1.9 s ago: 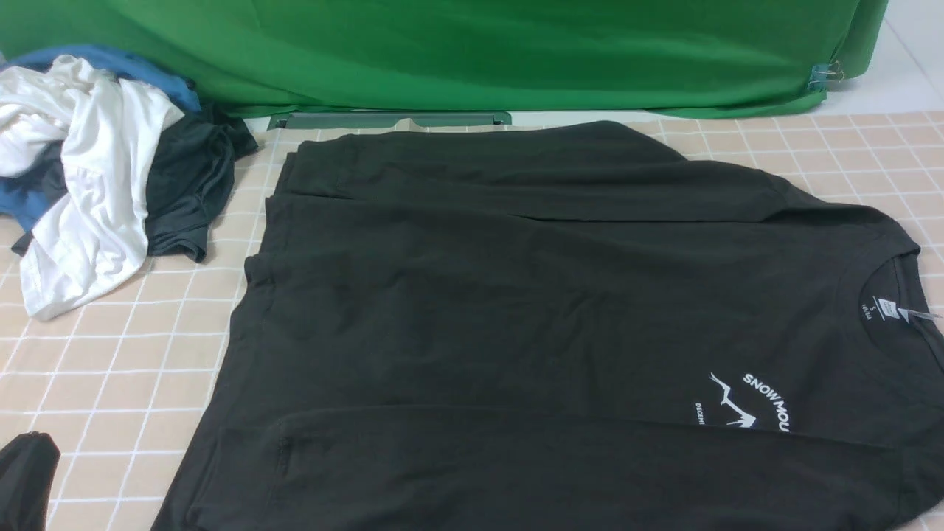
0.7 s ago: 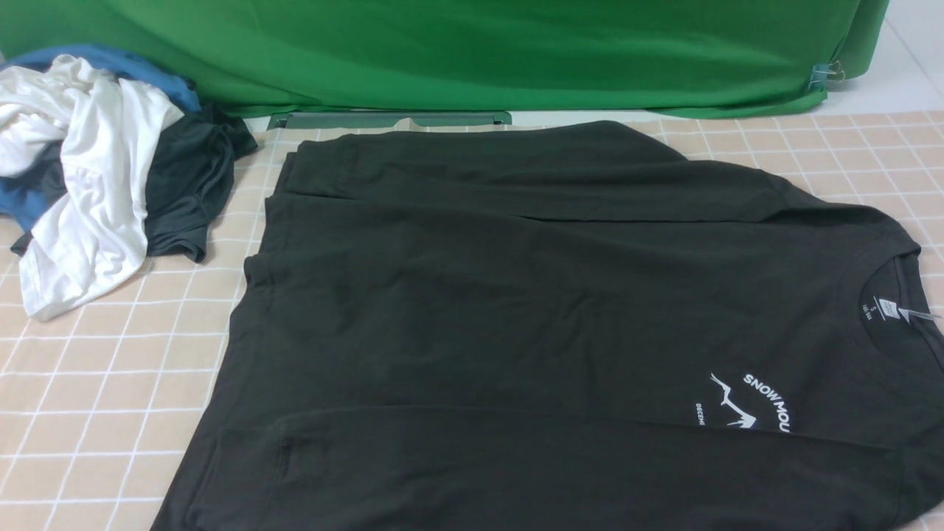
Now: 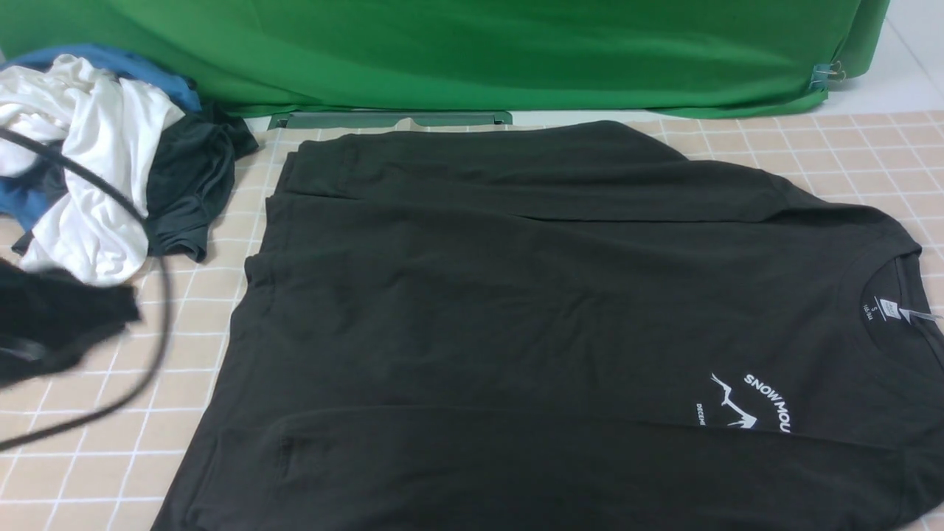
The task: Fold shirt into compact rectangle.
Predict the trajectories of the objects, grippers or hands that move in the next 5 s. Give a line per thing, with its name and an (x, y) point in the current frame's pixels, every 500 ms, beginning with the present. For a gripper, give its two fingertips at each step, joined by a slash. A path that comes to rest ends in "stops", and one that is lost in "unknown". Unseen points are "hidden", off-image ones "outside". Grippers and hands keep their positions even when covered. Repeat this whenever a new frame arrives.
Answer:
dark long-sleeve shirt: (549, 347) (549, 347) (549, 347) (549, 347) (544, 342) (535, 332) stops
robot's left gripper: (115, 322)/(118, 322) (215, 454)/(219, 454) (211, 441)/(273, 446) (242, 443)/(251, 444) (231, 317)/(236, 317) (239, 180)/(243, 181) (258, 208)/(271, 211) (309, 238)/(317, 239) (491, 486)/(493, 487) (501, 489)/(503, 490) (500, 491)/(502, 493)
robot's right gripper: outside outside outside outside outside outside outside (942, 354)/outside (839, 394)/(897, 390) (800, 441)/(834, 434) (863, 392)/(868, 390)

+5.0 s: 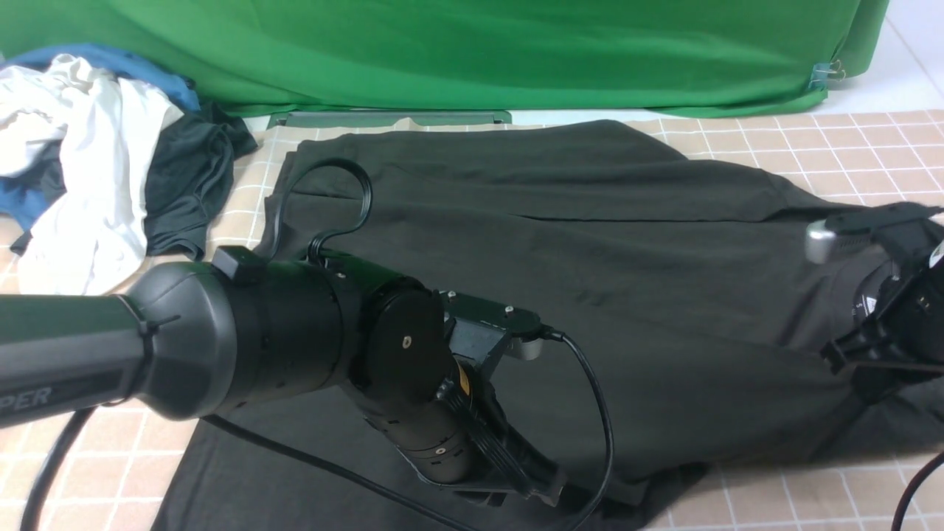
robot's left gripper: (500, 491)/(502, 493) (498, 500)/(500, 501) (354, 230)/(356, 230) (283, 112)/(298, 110) (290, 164)/(321, 162) (305, 164)/(308, 164) (283, 97)/(286, 97) (235, 189)/(239, 189) (234, 306)/(250, 304) (169, 461)/(219, 456) outside
robot's right gripper: (863, 392)/(868, 390) (848, 334)/(859, 331) (875, 357)/(900, 351) (901, 307)/(906, 306) (900, 307)/(905, 306) (900, 307)/(905, 306) (899, 307)/(905, 306) (898, 302)/(903, 301) (895, 297)/(903, 296) (896, 307)/(907, 305) (891, 310)/(902, 308)

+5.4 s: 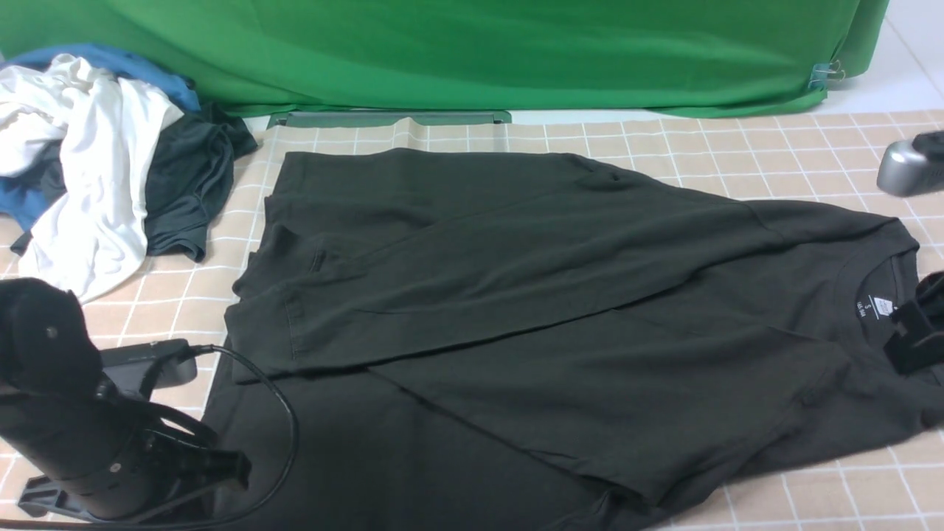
dark long-sleeve shirt: (529, 345) (520, 348) (512, 351) (513, 338) (527, 273) (524, 227) (531, 235) stops
robot's left gripper: outside (129, 519)/(135, 519) (112, 528)/(117, 527) (132, 419)/(137, 418) (194, 165)/(199, 163) (229, 101)/(232, 99) (234, 96)/(256, 89) (207, 197)/(209, 197) (207, 263)/(246, 264) (249, 293)/(283, 291) (226, 249)/(242, 250)
robot's right gripper: (893, 363)/(919, 356) (735, 464)/(798, 436) (715, 475)/(776, 465) (766, 441)/(772, 439) (767, 248)/(773, 246) (704, 159)/(709, 157) (668, 152)/(701, 138) (805, 109)/(809, 108) (862, 159)/(866, 158) (857, 159)/(861, 158) (910, 238)/(928, 237)

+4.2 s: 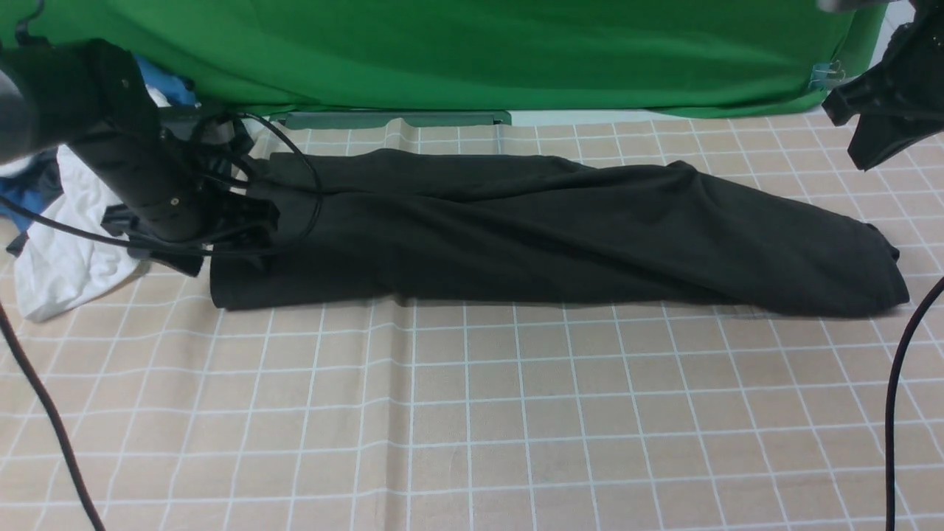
dark long-sleeve shirt: (531, 237) (529, 239) (527, 240) (512, 244) (465, 364) (456, 420) (457, 445) stops
robot's left gripper: (208, 266)/(271, 266) (255, 291)/(269, 290) (221, 244)/(237, 245) (216, 246)/(231, 246) (67, 366)/(88, 364) (21, 499)/(60, 493) (21, 422)/(103, 405) (175, 462)/(177, 461) (177, 455)/(179, 455) (158, 379)/(160, 379) (103, 352)/(153, 354)
robot's right gripper: (858, 159)/(862, 158) (868, 168)/(872, 167) (875, 227)/(935, 225) (836, 296)/(849, 296) (908, 355)/(917, 355) (933, 513)/outside (828, 394)/(883, 382) (763, 422)/(794, 403) (802, 387)/(806, 384) (790, 375)/(813, 361) (794, 367)/(834, 345)

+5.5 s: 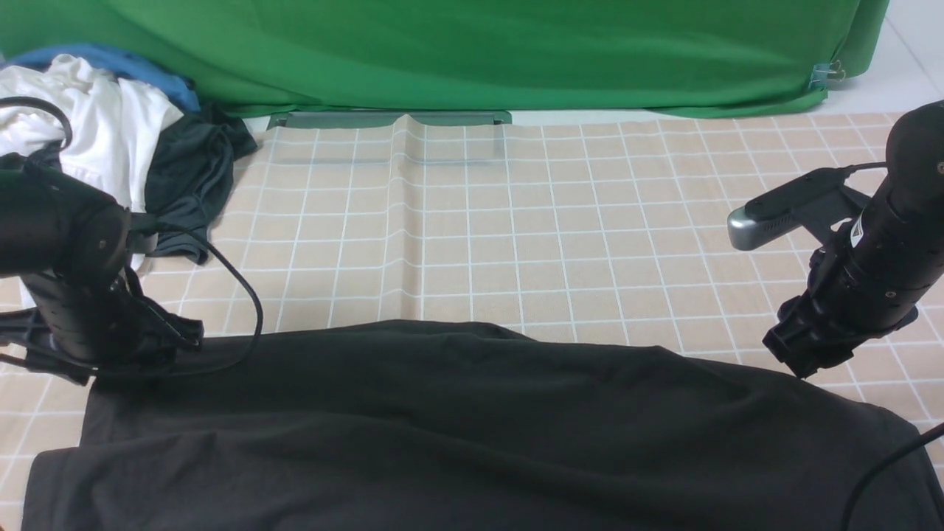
dark long-sleeve shirt: (465, 444) (465, 444) (465, 444) (465, 444) (462, 442) (449, 431) (452, 433) (459, 435) (465, 433) stops
robot's left gripper: (94, 374)/(156, 377) (128, 339)/(130, 339) (78, 344)/(80, 343) (99, 347)/(140, 344) (121, 353)/(125, 353) (97, 293)/(101, 292) (97, 275)/(127, 271) (252, 409)/(253, 409) (271, 428)/(273, 428) (272, 414)/(274, 414) (249, 360)/(251, 360)
robot's right gripper: (794, 366)/(834, 344) (796, 369)/(837, 347) (796, 371)/(837, 349) (788, 359)/(829, 338) (788, 359)/(829, 337) (785, 354)/(826, 333) (839, 382)/(897, 363) (831, 412)/(889, 409) (878, 387)/(888, 385) (877, 404)/outside (865, 471)/outside

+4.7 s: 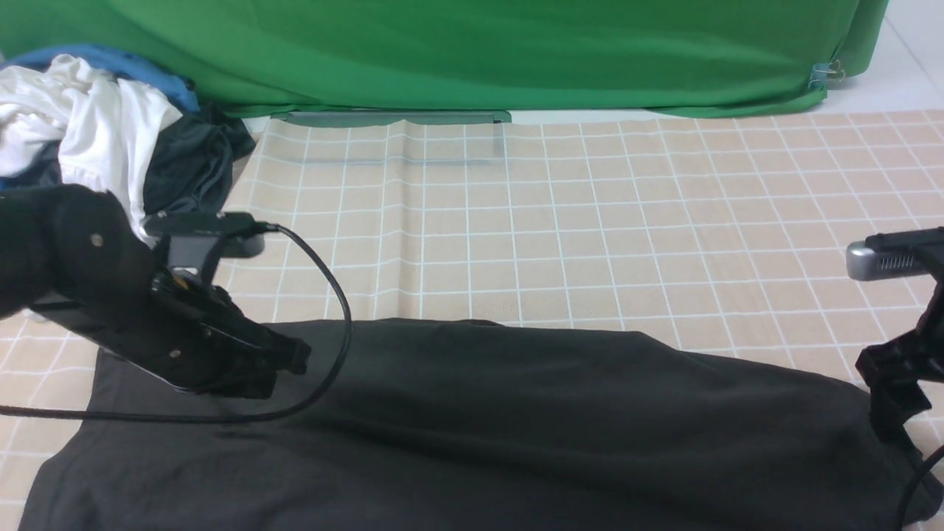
dark long-sleeve shirt: (466, 434) (471, 433) (496, 423) (511, 407) (424, 412) (373, 421) (362, 428) stops
robot's left gripper: (265, 384)/(267, 384) (241, 346)/(243, 346) (220, 334)/(222, 335) (154, 337)/(156, 338) (65, 300)/(68, 301) outside outside (92, 327)/(95, 327) (256, 384)/(263, 386) (255, 407)/(288, 417) (265, 398)/(267, 399)
robot's right gripper: (883, 430)/outside (864, 471)/(924, 469) (943, 395)/outside (819, 243)/(836, 243) (413, 301)/(430, 297) (186, 391)/(204, 384) (171, 398)/(227, 373) (430, 222)/(434, 219) (653, 300)/(657, 297) (659, 270)/(663, 267) (655, 264)/(658, 262)

